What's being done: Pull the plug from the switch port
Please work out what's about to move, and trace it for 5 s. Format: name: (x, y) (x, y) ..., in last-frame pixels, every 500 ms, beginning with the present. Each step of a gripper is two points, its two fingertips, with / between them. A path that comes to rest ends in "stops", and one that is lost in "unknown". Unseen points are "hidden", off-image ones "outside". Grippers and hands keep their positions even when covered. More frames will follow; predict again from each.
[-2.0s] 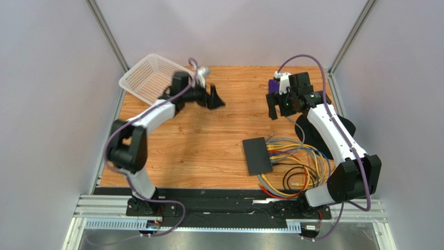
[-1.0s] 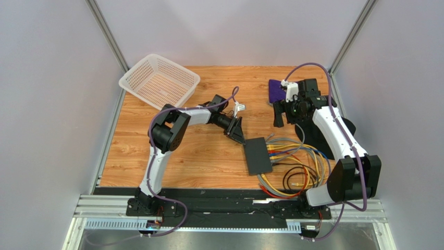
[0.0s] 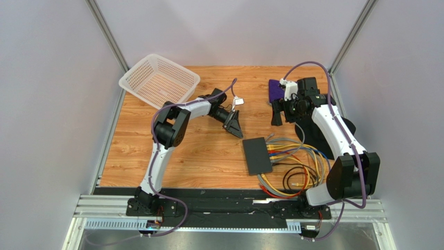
black network switch: (257, 156) (257, 156) (262, 167) (262, 167) (262, 167) (263, 167) (262, 169) (246, 155) (229, 140) stops
grey ethernet cable: (300, 154) (300, 154) (298, 157) (298, 157) (298, 157) (298, 157) (298, 158) (285, 147) (270, 135) stops
yellow ethernet cable: (302, 162) (302, 162) (302, 164) (302, 164) (302, 164) (302, 165) (302, 166) (287, 151) (271, 135) stops
robot's left gripper: (242, 138)/(244, 137) (245, 142)/(246, 142) (246, 138)/(246, 138) (235, 145)/(237, 144) (243, 151)/(246, 149) (247, 155)/(250, 154) (251, 161)/(252, 160) (241, 149)/(242, 148) (216, 135)/(217, 135) (216, 127)/(218, 129) (206, 131)/(206, 131)
robot's right gripper: (272, 124)/(286, 120) (272, 126)/(286, 122) (272, 126)/(285, 122) (271, 123)/(285, 119) (277, 143)/(289, 136) (279, 145)/(292, 137) (280, 146)/(292, 139) (278, 144)/(291, 138) (277, 138)/(289, 131) (270, 143)/(280, 137) (262, 145)/(262, 144)

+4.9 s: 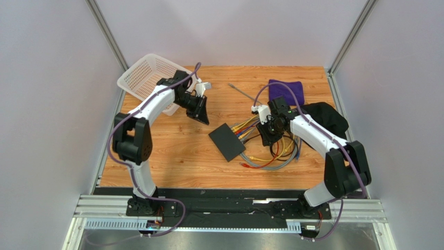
grey ethernet cable: (268, 137) (268, 137) (267, 147) stops
robot's left gripper: (208, 123)/(208, 124) (206, 141)/(206, 141) (214, 131)/(214, 131) (204, 124)/(211, 124) (197, 112)/(207, 111) (209, 112)/(218, 111) (216, 121)/(223, 120) (219, 127)/(223, 128) stops
robot's right gripper: (263, 145)/(266, 143) (249, 149)/(249, 149) (239, 154)/(240, 154) (247, 140)/(254, 132) (259, 82)/(270, 82) (243, 99)/(249, 100) (243, 117)/(248, 116) (241, 122)/(245, 122) (238, 122)/(241, 122) (237, 122)/(239, 122) (236, 126)/(237, 125)

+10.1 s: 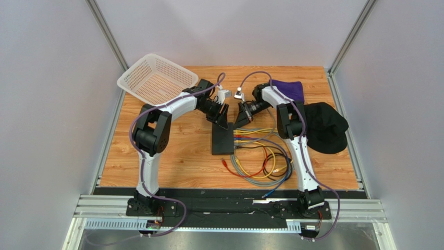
robot's left gripper: (223, 127)/(228, 129) (224, 127)/(229, 129) (224, 127)/(229, 129) (224, 126)/(229, 128) (221, 120)/(228, 123) (206, 124)/(217, 125) (211, 130)/(220, 129) (211, 131)/(216, 130) stops
robot's right gripper: (234, 128)/(234, 128) (238, 130)/(238, 130) (240, 127)/(241, 127) (259, 93)/(259, 93) (255, 96)/(262, 94) (242, 113)/(246, 112) (239, 120)/(242, 119) (234, 123)/(237, 118) (236, 130)/(239, 126) (235, 128)/(238, 127) (235, 131)/(237, 131)

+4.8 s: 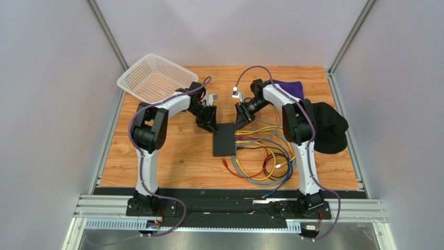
robot's right gripper: (235, 130)/(237, 130) (235, 134)/(237, 134) (236, 135)/(237, 135) (235, 133)/(237, 134) (236, 132)/(236, 132) (236, 131)/(236, 131) (237, 131)/(237, 131) (237, 132)/(237, 132) (238, 132)/(238, 132) (240, 132)/(240, 132) (245, 132)/(245, 132)

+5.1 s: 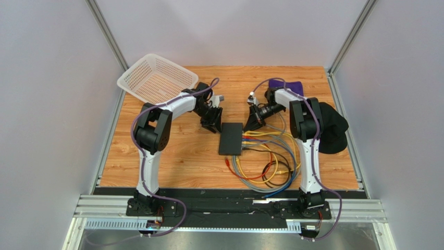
yellow ethernet cable: (279, 149) (278, 149) (277, 148) (280, 146) (285, 140) stops
robot's right gripper: (245, 131)/(245, 131) (246, 130)/(246, 130) (241, 130)/(241, 130) (249, 125)/(249, 125) (255, 110)/(255, 110) (262, 99)/(269, 99) (246, 106)/(247, 104) (245, 130)/(246, 129) (243, 130)/(246, 130) (241, 130)/(244, 132) (240, 131)/(242, 132)

